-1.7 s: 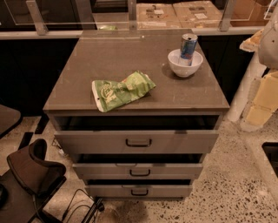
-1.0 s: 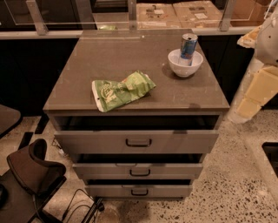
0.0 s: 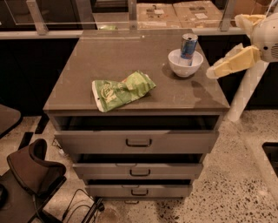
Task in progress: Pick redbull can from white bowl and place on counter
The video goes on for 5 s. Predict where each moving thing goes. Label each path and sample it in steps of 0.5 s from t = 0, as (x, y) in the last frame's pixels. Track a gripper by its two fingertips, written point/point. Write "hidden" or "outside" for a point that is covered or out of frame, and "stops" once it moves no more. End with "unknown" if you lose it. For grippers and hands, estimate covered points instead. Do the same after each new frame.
cream two-finger robot gripper: (209, 74)/(237, 19) (205, 70)/(234, 17) (193, 61)/(223, 19) (177, 53)/(209, 23) (174, 54)/(207, 26) (177, 55)/(213, 26) (179, 54)/(216, 25) (176, 54)/(213, 29) (172, 54)/(204, 36) (171, 53)/(195, 40) (175, 49)/(188, 41)

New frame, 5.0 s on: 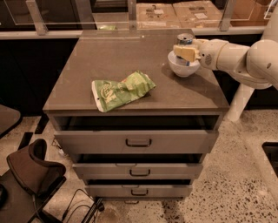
blue and silver Red Bull can: (184, 52) (182, 52) (181, 49) (179, 41) (176, 25) (158, 29) (140, 33) (123, 36) (108, 37) (99, 41) (91, 47)
cream two-finger robot gripper: (175, 49)/(188, 41) (173, 49)/(186, 41) (172, 45)/(184, 37) (169, 36)/(181, 27) (165, 20)/(178, 12) (147, 23)/(159, 15) (128, 27)/(141, 19) (110, 30)/(124, 21) (95, 32)/(110, 23) (87, 36)/(101, 27) (79, 41)/(93, 33)

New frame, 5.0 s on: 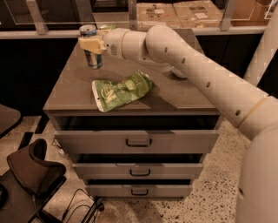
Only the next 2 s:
blue and silver Red Bull can: (91, 47) (86, 55) (83, 59) (82, 59) (81, 60)
cream two-finger robot gripper: (79, 41)/(93, 33) (74, 50)/(88, 42) (71, 53)/(85, 45) (70, 53)/(84, 45) (67, 54)/(83, 45)

